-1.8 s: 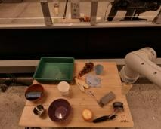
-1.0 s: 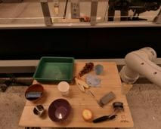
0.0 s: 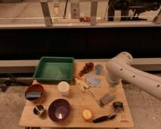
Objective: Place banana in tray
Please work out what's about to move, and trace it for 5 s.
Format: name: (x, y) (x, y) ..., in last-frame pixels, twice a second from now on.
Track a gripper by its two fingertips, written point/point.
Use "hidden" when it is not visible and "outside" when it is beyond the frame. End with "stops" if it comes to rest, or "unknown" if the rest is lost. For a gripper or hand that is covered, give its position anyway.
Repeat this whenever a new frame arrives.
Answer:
robot's right gripper: (113, 93)/(107, 76) (108, 93)/(102, 76) (103, 92)/(97, 76) (99, 91)/(92, 75) (97, 90)/(90, 75) (94, 89)/(87, 74) (92, 88)/(85, 74) (91, 85)/(83, 72) (89, 85)/(82, 71) (88, 83)/(80, 70) (87, 83)/(80, 70)

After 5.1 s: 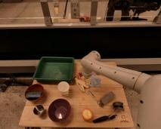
robot's right gripper: (87, 83)/(80, 70) (87, 83)/(80, 70) (87, 82)/(80, 69) (87, 81)/(80, 69) (88, 80)/(80, 69) (88, 83)/(79, 71) (86, 85)/(77, 72) (84, 86)/(76, 74) (83, 85)/(77, 76) (82, 82)/(80, 79) (85, 80)/(83, 77)

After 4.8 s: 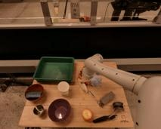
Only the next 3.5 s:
peeled banana: (83, 86) (80, 83) (78, 79) (75, 76) (72, 73) (69, 70) (67, 66) (65, 64)
robot's right gripper: (84, 81)/(82, 78) (85, 78)/(84, 75) (85, 73)/(84, 70) (84, 69)/(82, 64) (81, 67)/(77, 61) (74, 62)/(73, 61) (68, 60)/(68, 59) (64, 58)/(64, 57)

